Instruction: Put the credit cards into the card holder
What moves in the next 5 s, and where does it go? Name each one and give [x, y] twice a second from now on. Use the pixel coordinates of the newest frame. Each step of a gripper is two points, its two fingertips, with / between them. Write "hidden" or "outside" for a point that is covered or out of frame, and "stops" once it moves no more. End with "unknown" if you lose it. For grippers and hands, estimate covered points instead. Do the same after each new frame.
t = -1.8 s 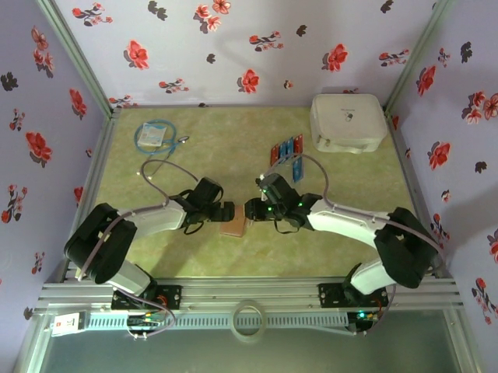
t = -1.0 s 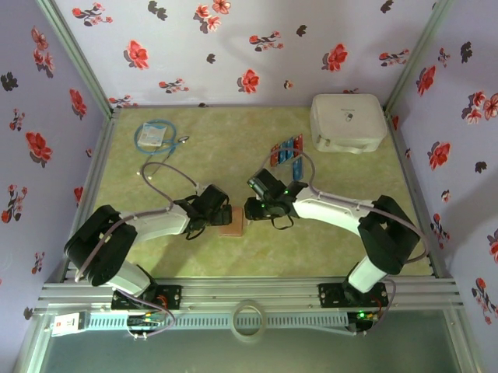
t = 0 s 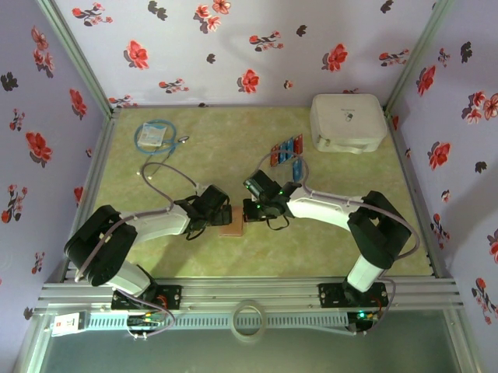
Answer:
robot's right gripper: [248, 215]/[248, 215] [237, 215]/[237, 215] [235, 217]/[235, 217] stops

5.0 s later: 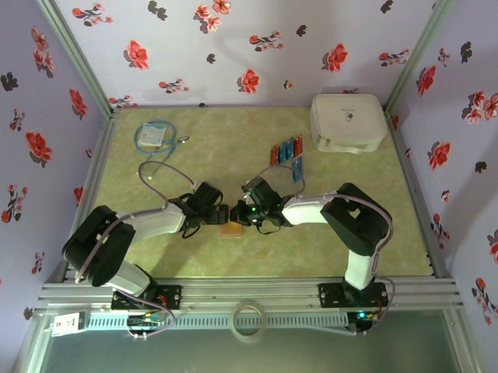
robot's left gripper: [195, 212]/[221, 212] [195, 212]/[221, 212] [195, 212]/[221, 212] [195, 212]/[221, 212] [195, 212]/[221, 212] [195, 212]/[221, 212] [195, 212]/[221, 212] [194, 212]/[220, 211] [176, 175]/[203, 170] [134, 168]/[164, 160] [117, 179]/[146, 171]
robot's right gripper: [232, 218]/[232, 218] [234, 214]/[234, 214] [234, 215]/[234, 215] [233, 215]/[233, 215] [233, 216]/[233, 216] [232, 218]/[232, 218] [232, 219]/[232, 219] [229, 218]/[233, 218] [230, 189]/[251, 192] [325, 158]/[353, 168] [359, 166]/[385, 180]

